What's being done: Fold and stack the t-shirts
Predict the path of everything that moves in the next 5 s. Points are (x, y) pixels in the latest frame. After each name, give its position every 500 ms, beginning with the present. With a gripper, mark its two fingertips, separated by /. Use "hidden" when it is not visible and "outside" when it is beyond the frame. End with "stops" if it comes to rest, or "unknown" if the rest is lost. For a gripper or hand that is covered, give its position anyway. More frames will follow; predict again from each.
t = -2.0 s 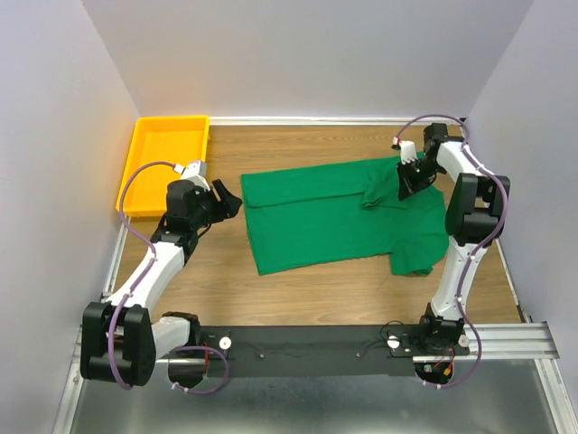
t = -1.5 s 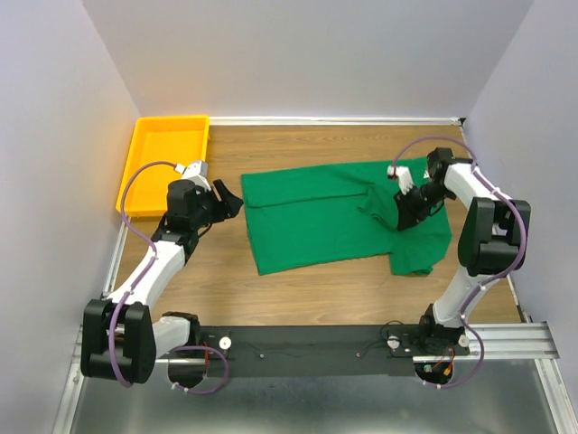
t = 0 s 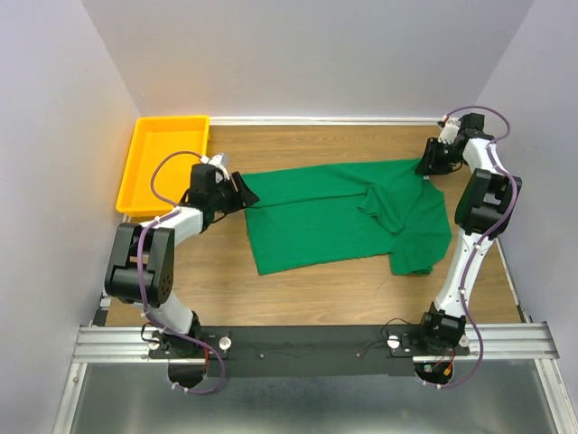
green t-shirt: (348, 215) (348, 213) (349, 212) (350, 212) (350, 212) (350, 212) (350, 212) (350, 212) (350, 211) (349, 204) (347, 196)
robot's left gripper: (246, 201)/(258, 198) (254, 207)/(265, 204) (254, 206)/(265, 202) (253, 206)/(265, 202) (248, 194)/(262, 191) (221, 178)/(244, 176) (233, 204)/(250, 198) (243, 184)/(255, 179) (248, 183)/(253, 181) (255, 174)/(255, 174) (247, 151)/(253, 148)
robot's right gripper: (415, 172)/(423, 174) (419, 170)/(419, 170) (424, 151)/(424, 151) (422, 152)/(425, 153) (419, 150)/(434, 152) (414, 174)/(432, 168) (413, 185)/(433, 184) (417, 158)/(433, 162) (417, 158)/(428, 162) (420, 155)/(422, 156) (417, 145)/(422, 146)

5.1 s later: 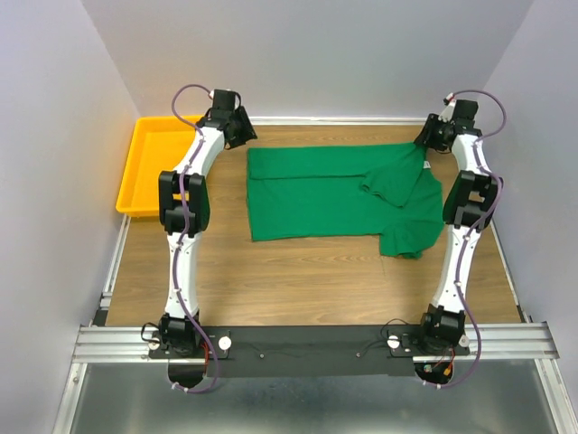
robot's left gripper: (244, 143)/(254, 138) (193, 137)/(222, 133) (237, 229)/(253, 228) (246, 250)/(260, 244) (248, 248)/(262, 241) stops
robot's right gripper: (414, 142)/(424, 145) (419, 147)/(442, 150) (404, 217)/(423, 196) (413, 252)/(422, 235) (413, 257)/(419, 247) (409, 253)/(409, 253) (370, 219)/(373, 214) (376, 218)/(383, 210) (368, 233)/(374, 225) (366, 236)/(372, 228) (368, 234)/(371, 230)

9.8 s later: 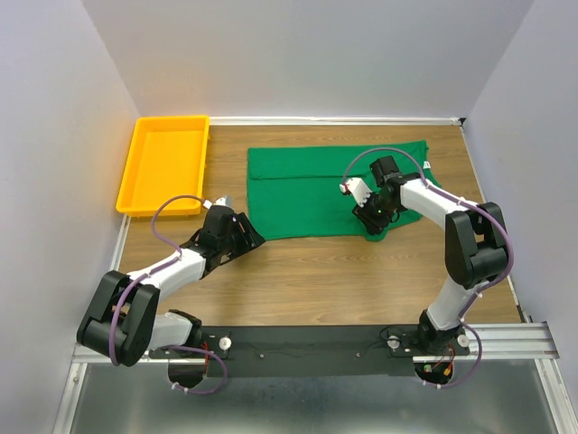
robot's left gripper: (250, 246)/(263, 240) (250, 246)/(263, 240) (250, 246)/(264, 240) (250, 246)/(264, 240) (251, 244)/(262, 237) (257, 235)/(257, 235) (251, 233)/(251, 233) (249, 235)/(249, 235) (251, 229)/(251, 229) (251, 227)/(251, 227) (244, 229)/(244, 229)
robot's right gripper: (369, 233)/(374, 226) (369, 231)/(373, 224) (369, 229)/(373, 223) (371, 227)/(371, 226) (373, 222)/(373, 222) (382, 220)/(382, 220) (420, 207)/(420, 207) (434, 209)/(434, 209) (424, 207)/(424, 207) (410, 223)/(410, 223) (430, 258)/(430, 258)

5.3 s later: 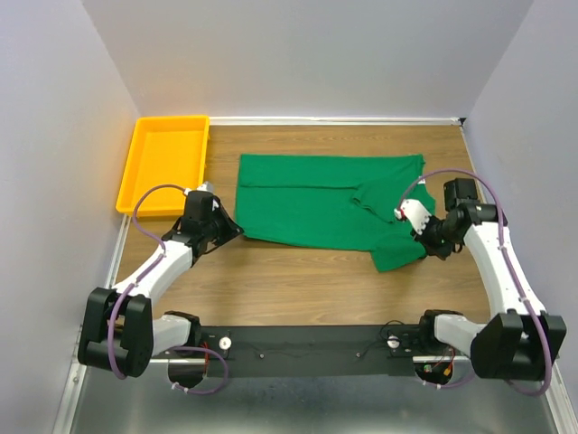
green t-shirt: (338, 204) (337, 202) (335, 196) (333, 193) (332, 190) (332, 188) stops
robot's left gripper: (242, 229)/(242, 229) (245, 219)/(245, 219) (241, 211)/(241, 211) (238, 207)/(238, 207) (239, 198)/(239, 198) (241, 187)/(241, 187) (239, 187)/(239, 187) (240, 181)/(240, 181) (240, 180)/(240, 180) (233, 176)/(245, 171) (224, 170)/(237, 165)
robot's right gripper: (428, 253)/(428, 253) (410, 212)/(410, 212) (404, 191)/(404, 191) (408, 183)/(408, 183) (414, 175)/(414, 175) (413, 169)/(413, 169) (417, 164)/(417, 164) (416, 165)/(416, 165) (416, 165)/(416, 165) (416, 166)/(416, 166) (413, 157)/(413, 157)

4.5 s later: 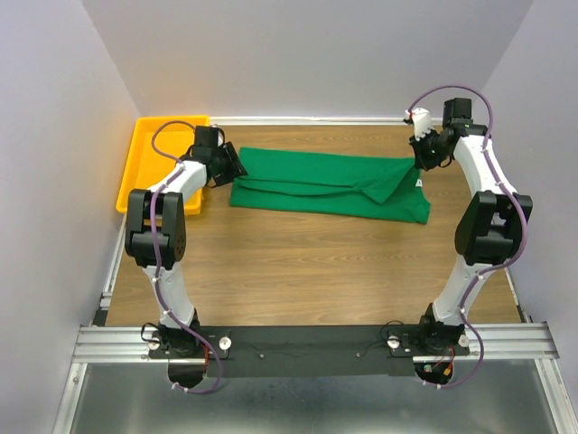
robot's left gripper: (234, 178)/(245, 172) (224, 166)/(237, 161) (221, 190)/(234, 186) (219, 194)/(232, 190) (222, 205)/(235, 201) (223, 209)/(236, 204) (224, 209)/(236, 204) (225, 209)/(238, 204) (240, 205)/(251, 200) stops
robot's right gripper: (416, 166)/(416, 166) (414, 157)/(414, 157) (405, 153)/(411, 150) (399, 170)/(404, 169) (376, 193)/(382, 190) (375, 198)/(382, 195) (377, 185)/(377, 185) (356, 160)/(376, 148) (428, 189)/(446, 190) (420, 205)/(430, 208) (418, 209)/(426, 212)

